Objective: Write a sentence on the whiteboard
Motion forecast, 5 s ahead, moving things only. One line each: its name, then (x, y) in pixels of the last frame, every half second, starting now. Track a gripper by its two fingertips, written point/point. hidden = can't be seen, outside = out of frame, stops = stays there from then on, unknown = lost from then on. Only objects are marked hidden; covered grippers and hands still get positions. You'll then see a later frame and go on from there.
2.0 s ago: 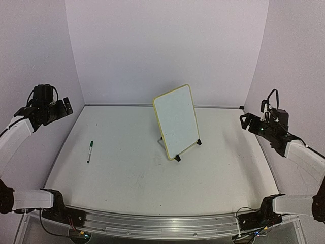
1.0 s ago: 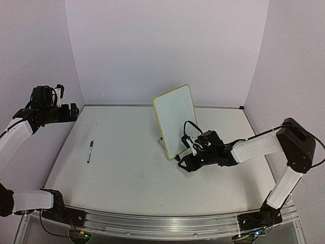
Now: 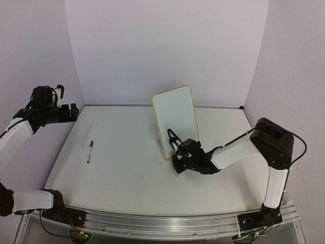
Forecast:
left gripper: (77, 110)/(79, 111) (77, 110)/(79, 111) (77, 111)/(80, 112) (84, 114)/(86, 116) (116, 131)/(119, 133) (139, 138)/(141, 140) (145, 133)/(147, 134) (145, 133)/(148, 135) (146, 134)/(149, 135) (114, 131)/(116, 133) (91, 137)/(97, 139)
right gripper: (172, 160)/(176, 158) (161, 161)/(165, 159) (156, 161)/(160, 160) (159, 162)/(164, 161) (183, 144)/(187, 142) (197, 139)/(201, 138) (200, 140)/(204, 139) (201, 139)/(204, 138) stops

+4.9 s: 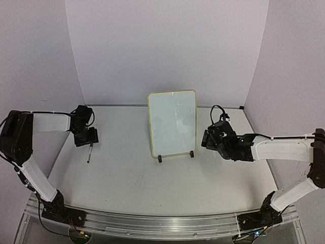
white marker pen: (90, 153) (90, 153) (90, 153) (91, 151) (94, 155) (108, 156) (114, 156) (120, 156) (122, 156) stops
green marker cap: (91, 144) (91, 144) (91, 144) (90, 142) (93, 145) (105, 145) (111, 146) (116, 147) (118, 147) (117, 146) (117, 144)
left gripper: (91, 136)/(97, 139) (87, 141)/(96, 141) (90, 143)/(94, 143) (89, 141)/(93, 141) (91, 144)/(95, 143) (104, 143)/(106, 143) (108, 141)/(112, 142) (111, 139)/(116, 141) (115, 140)/(118, 143) (118, 144)/(120, 145) (119, 142)/(121, 143)
right gripper: (202, 138)/(206, 137) (203, 137)/(206, 136) (203, 137)/(206, 136) (205, 136)/(208, 135) (181, 132)/(185, 130) (127, 152)/(130, 149) (119, 159)/(123, 157) (120, 164)/(123, 161) (120, 165)/(123, 163) (118, 164)/(122, 162) (118, 161)/(121, 159)

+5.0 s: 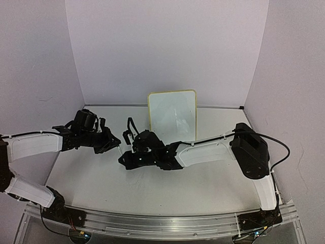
white marker pen: (122, 154) (122, 154) (131, 151) (141, 146) (149, 142) (152, 143) (154, 146) (155, 148) (155, 149) (154, 147) (155, 135)
green marker cap: (117, 144) (107, 131) (105, 144) (107, 152) (111, 154) stops
left gripper: (119, 141)/(121, 143) (108, 129)/(110, 130) (106, 143)/(108, 143) (105, 151)/(109, 150) (108, 141)/(112, 142) (119, 130)/(120, 133) (136, 137)/(136, 140) (145, 139)/(145, 143) (148, 142)/(147, 145) (148, 142)/(148, 145) (149, 132)/(149, 135)
right gripper: (118, 161)/(121, 159) (121, 164)/(123, 162) (130, 161)/(132, 159) (140, 156)/(142, 154) (148, 152)/(150, 150) (151, 152)/(153, 150) (151, 154)/(153, 152) (152, 156)/(153, 154) (153, 157)/(154, 155) (153, 157)/(155, 155) (162, 139)/(162, 136)

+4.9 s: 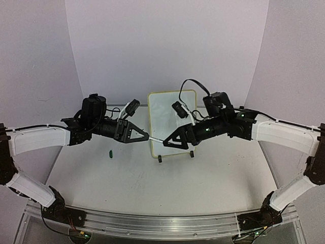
white marker pen: (154, 139) (156, 124) (155, 126) (154, 128) (158, 126) (189, 118) (195, 125) (194, 127) (189, 124) (184, 122) (178, 120)
left gripper: (149, 136)/(149, 138) (150, 122)/(150, 125) (149, 124)/(149, 127) (149, 125)/(149, 128) (149, 123)/(147, 129) (137, 114)/(138, 117) (141, 112)/(142, 115) (146, 108)/(147, 111) (148, 108)/(148, 111) (151, 109)/(152, 111) (152, 111)/(153, 113)
right gripper: (163, 144)/(164, 142) (158, 123)/(158, 121) (152, 126)/(152, 124) (151, 128)/(152, 126) (155, 127)/(155, 125) (185, 118)/(186, 116) (192, 126)/(192, 124) (191, 127)/(192, 125) (186, 125)/(187, 123) (181, 123)/(182, 121) (175, 120)/(175, 118)

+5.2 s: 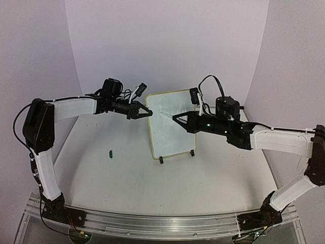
white marker pen: (175, 118) (169, 114) (166, 109) (164, 110) (164, 110) (166, 108) (166, 106) (166, 109) (165, 113) (166, 119) (168, 117)
right gripper: (172, 118)/(173, 116) (166, 114)/(167, 112) (163, 110)/(163, 108) (161, 111)/(162, 109) (161, 110)/(162, 108) (163, 108)/(164, 106) (163, 106)/(164, 104) (162, 109)/(163, 107) (161, 114)/(162, 112) (163, 119)/(164, 117) (165, 118)/(166, 116)

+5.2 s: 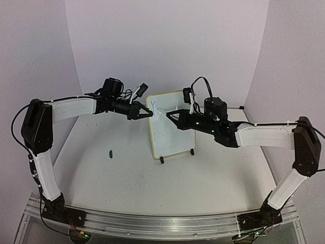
white marker pen: (169, 115) (167, 115) (167, 116) (168, 116) (168, 113) (169, 112) (171, 112) (172, 114) (173, 117) (176, 113) (176, 109)
right gripper: (166, 115)/(167, 113) (164, 115)/(165, 113) (164, 116)/(165, 114) (166, 117)/(166, 115) (166, 113)/(166, 111) (166, 113)/(167, 111) (169, 112)/(170, 110) (169, 114)/(170, 112) (170, 118)/(171, 116) (173, 114)/(173, 112) (173, 110)/(173, 108)

